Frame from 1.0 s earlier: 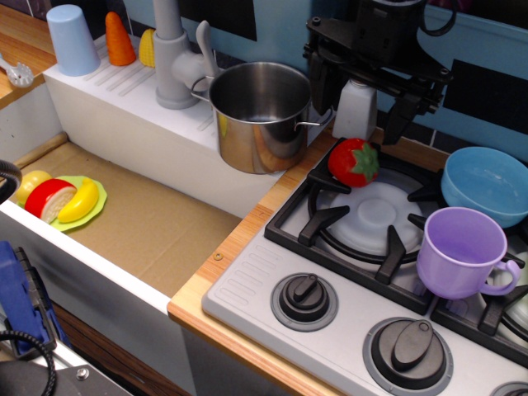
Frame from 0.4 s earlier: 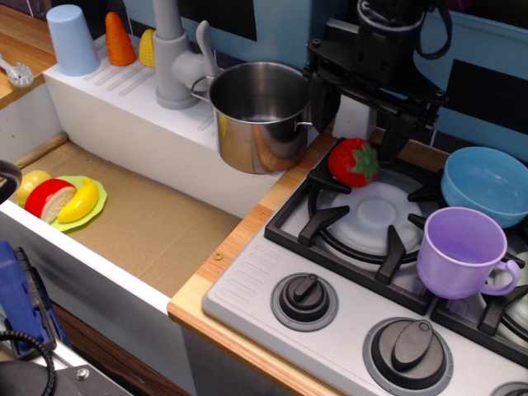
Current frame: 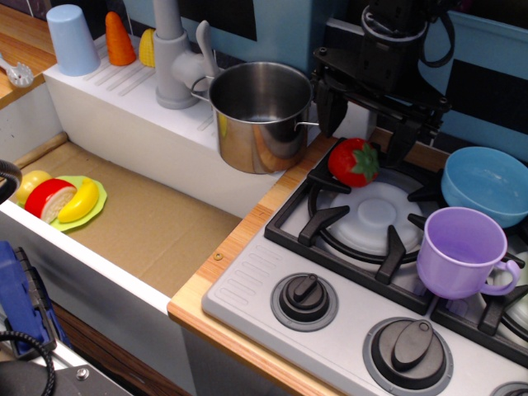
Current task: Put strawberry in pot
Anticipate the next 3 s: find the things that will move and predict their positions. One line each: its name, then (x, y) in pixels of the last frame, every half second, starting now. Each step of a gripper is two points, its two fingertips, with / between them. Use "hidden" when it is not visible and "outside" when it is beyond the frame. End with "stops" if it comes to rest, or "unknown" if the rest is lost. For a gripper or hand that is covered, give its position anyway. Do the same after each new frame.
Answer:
red toy strawberry: (353, 163) (353, 163) (353, 163) (352, 157) (348, 140) (308, 69) (279, 50)
black robot gripper: (328, 135)/(392, 166) (323, 151)/(384, 179) (318, 167)/(376, 192) (320, 162)/(375, 186) (316, 142)/(376, 170) (277, 70)/(328, 97) (248, 49)/(290, 78)

